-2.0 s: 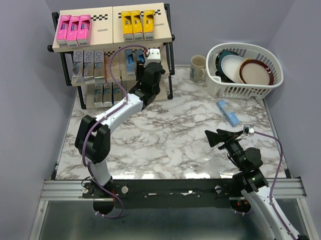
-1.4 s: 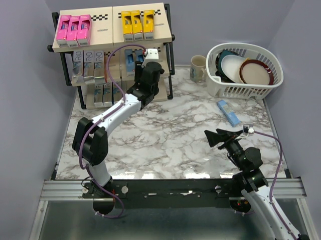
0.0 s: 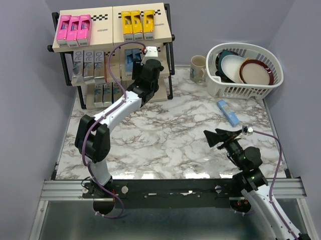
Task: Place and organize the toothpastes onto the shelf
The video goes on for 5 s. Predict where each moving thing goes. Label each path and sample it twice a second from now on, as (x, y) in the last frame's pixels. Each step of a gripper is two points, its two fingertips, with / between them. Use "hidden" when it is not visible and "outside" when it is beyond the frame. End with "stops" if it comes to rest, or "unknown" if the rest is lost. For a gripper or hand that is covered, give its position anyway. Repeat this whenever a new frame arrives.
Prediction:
robot's left gripper: (133, 68)/(144, 68) (132, 67)/(143, 67) (133, 68)/(143, 68) (132, 68)/(142, 68) (131, 69)/(141, 69) (129, 69)/(146, 69) (126, 98)/(144, 101) (113, 110)/(132, 113) stops
robot's right gripper: (205, 130)/(216, 129) (205, 130)/(216, 129) (205, 130)/(216, 129) (205, 130)/(216, 128) (205, 130)/(215, 128) (204, 131)/(215, 130) (206, 126)/(221, 129) (204, 112)/(221, 110) (219, 107)/(235, 102) (216, 110)/(230, 106) (215, 110)/(225, 107)

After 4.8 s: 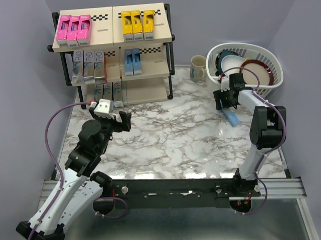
blue toothpaste box: (228, 113) (224, 118) (219, 126) (215, 129) (211, 130) (207, 129) (203, 127) (204, 129) (206, 130) stops
robot's left gripper: (112, 110)/(130, 113) (112, 110)/(130, 113) (112, 110)/(130, 113) (113, 110)/(131, 113) (114, 110)/(132, 113) (116, 110)/(134, 114) (131, 117)/(146, 122) (157, 130)/(167, 137) (184, 133)/(191, 142) (194, 135)/(200, 142) (197, 140)/(202, 145)
robot's right gripper: (216, 109)/(227, 106) (213, 115)/(223, 112) (209, 126)/(217, 123) (208, 127)/(215, 126) (204, 129)/(213, 127) (206, 128)/(212, 128) (199, 122)/(205, 122) (199, 122)/(202, 121) (206, 124)/(207, 122) (208, 126)/(209, 123) (208, 126)/(209, 123)

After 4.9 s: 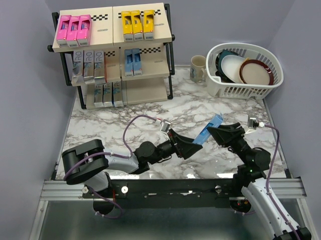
blue toothpaste box: (207, 131) (208, 132) (207, 133) (203, 130) (185, 118) (166, 92) (154, 74) (152, 69) (149, 66) (146, 64) (145, 62)
robot's left gripper: (197, 140)/(202, 145) (197, 140)/(200, 143) (196, 142)/(199, 145) (189, 135)/(192, 139) (173, 124)/(179, 127) (159, 100)/(167, 102) (153, 80)/(161, 80) (151, 75)/(157, 75) (148, 70)/(154, 71) (148, 68)/(154, 70) (144, 66)/(150, 68)
robot's right gripper: (208, 126)/(209, 123) (208, 126)/(209, 124) (207, 128)/(209, 123) (206, 129)/(209, 123) (204, 130)/(209, 125) (206, 129)/(218, 124) (210, 128)/(223, 124) (210, 129)/(222, 125) (209, 129)/(222, 125) stops

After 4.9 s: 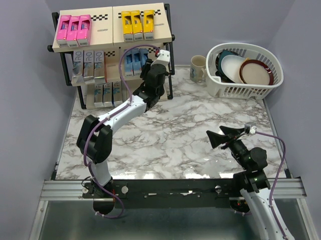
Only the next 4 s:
robot's left gripper: (144, 66)/(151, 68) (143, 67)/(150, 68) (143, 66)/(150, 68) (142, 66)/(150, 67) (140, 65)/(149, 67) (139, 64)/(154, 66) (120, 92)/(141, 95) (88, 128)/(107, 127) (83, 135)/(100, 133)
robot's right gripper: (208, 130)/(220, 126) (207, 131)/(219, 126) (206, 131)/(218, 126) (206, 131)/(218, 126) (206, 132)/(217, 127) (206, 132)/(217, 127) (219, 128)/(233, 123) (235, 128)/(254, 127) (235, 129)/(254, 129)

